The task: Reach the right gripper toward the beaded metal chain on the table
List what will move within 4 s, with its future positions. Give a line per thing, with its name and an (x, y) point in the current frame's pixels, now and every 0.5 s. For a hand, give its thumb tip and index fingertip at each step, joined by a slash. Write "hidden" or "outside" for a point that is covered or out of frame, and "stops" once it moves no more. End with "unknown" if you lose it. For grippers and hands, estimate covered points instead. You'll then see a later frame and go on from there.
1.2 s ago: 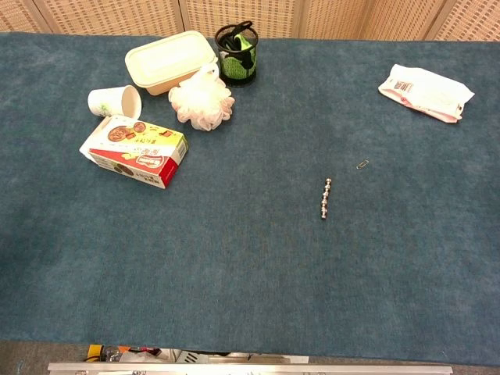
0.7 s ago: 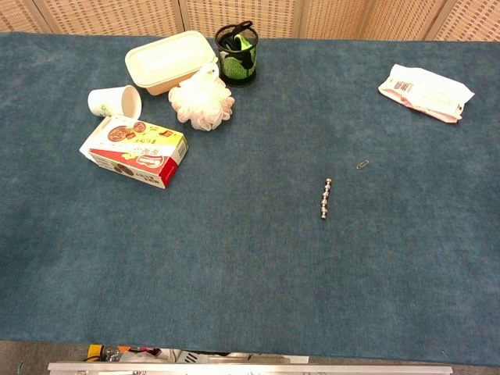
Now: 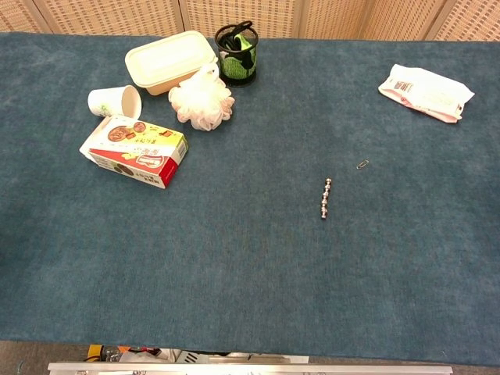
beaded metal chain: (326, 198) (326, 198) (326, 198) (326, 198) (326, 198) (325, 198) (323, 198) (319, 191) (330, 177)
silver five-fingered robot hand: outside (458, 168)/(459, 146) (395, 187)/(386, 168) (346, 206)/(332, 191) (333, 213)/(320, 201) (325, 216)/(316, 207) (323, 216)/(314, 209) (320, 207)/(313, 204) (332, 189)/(327, 183)

